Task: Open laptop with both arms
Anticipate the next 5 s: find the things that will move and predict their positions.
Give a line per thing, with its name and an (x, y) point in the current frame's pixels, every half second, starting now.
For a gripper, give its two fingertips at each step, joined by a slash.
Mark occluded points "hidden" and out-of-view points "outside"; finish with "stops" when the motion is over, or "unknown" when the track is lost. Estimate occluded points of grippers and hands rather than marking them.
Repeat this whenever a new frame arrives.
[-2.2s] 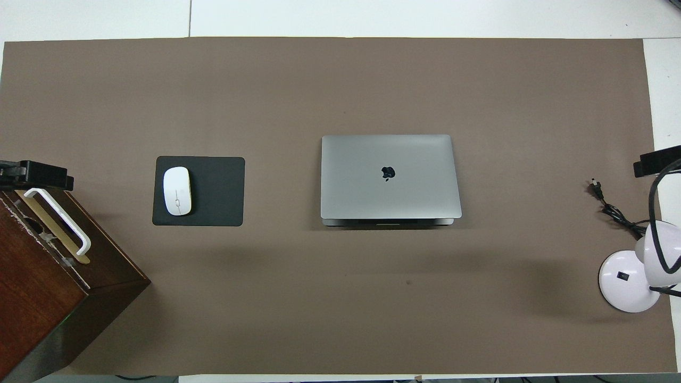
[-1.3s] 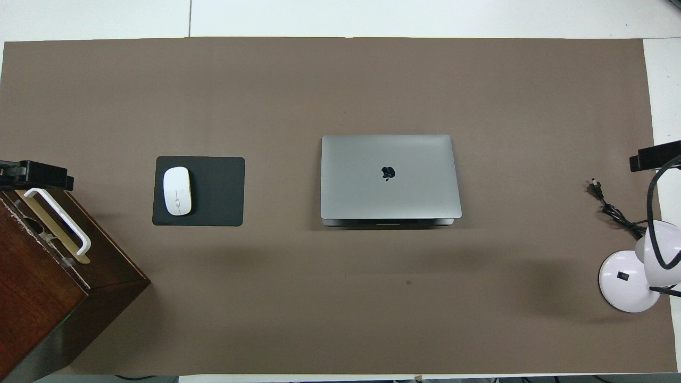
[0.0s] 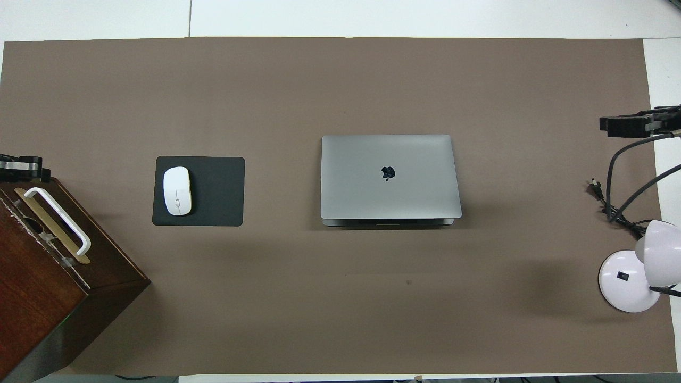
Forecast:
robot's left gripper: (41, 171)/(41, 171) (86, 160)/(86, 160) (150, 169)/(150, 169) (188, 188)/(187, 188) (220, 194)/(220, 193) (262, 201)/(262, 201) (291, 213)/(291, 213) (312, 218)/(311, 218) (323, 209)/(323, 209) (328, 206)/(327, 206) (329, 206)/(329, 206)
robot's right gripper: (651, 113)/(601, 122) (579, 123)/(544, 120) (503, 150)/(478, 134) (458, 183)/(437, 159) (418, 211)/(400, 183) (417, 222)/(399, 194) (412, 232)/(392, 206) (410, 235)/(390, 209) (412, 230)/(392, 205) (413, 221)/(394, 195) (412, 219)/(393, 193)

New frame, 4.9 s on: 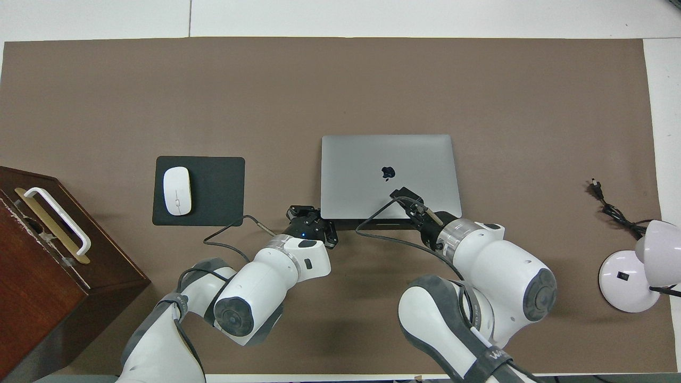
silver laptop: (389, 180) (390, 180) (391, 180) (392, 180) (392, 179) (390, 176) (390, 169) stops
robot's left gripper: (329, 206)/(329, 206) (329, 206)/(329, 206) (329, 206)/(329, 206) (329, 206)/(329, 206) (329, 206)/(329, 206) (329, 206)/(329, 206) (329, 206)/(329, 206) (329, 206)/(329, 206) (329, 206)/(329, 206) (329, 203)/(328, 203) (318, 195)/(318, 195)
robot's right gripper: (413, 220)/(394, 194) (409, 215)/(390, 189) (402, 202)/(384, 175) (393, 185)/(375, 157) (390, 165)/(372, 136) (394, 137)/(377, 105) (406, 122)/(391, 89) (409, 115)/(395, 82) (378, 118)/(362, 83) (355, 103)/(339, 65) (435, 40)/(412, 6)

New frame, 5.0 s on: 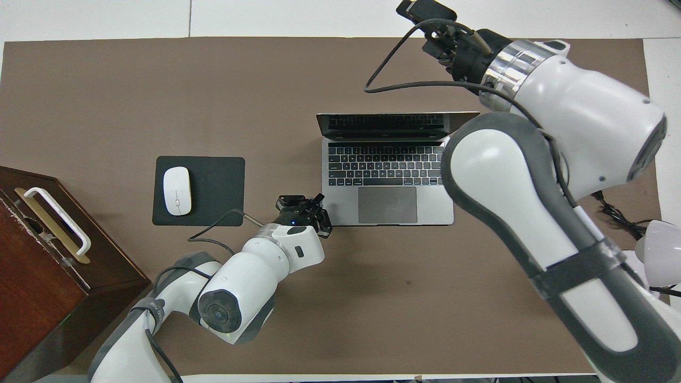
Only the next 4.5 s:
robot's left gripper: (318, 195)/(318, 195) (292, 193)/(292, 193) (263, 188)/(263, 188) (215, 189)/(214, 188) (157, 189)/(149, 186) (131, 180)/(80, 175) (82, 167)/(24, 166) (72, 159)/(13, 159) (62, 156)/(2, 158) (61, 159)/(1, 160)
robot's right gripper: (435, 40)/(412, 6) (488, 43)/(455, 24) (594, 95)/(549, 89) outside/(639, 133) outside/(662, 159) outside/(656, 165) outside/(621, 165) (665, 162)/(604, 162) stops

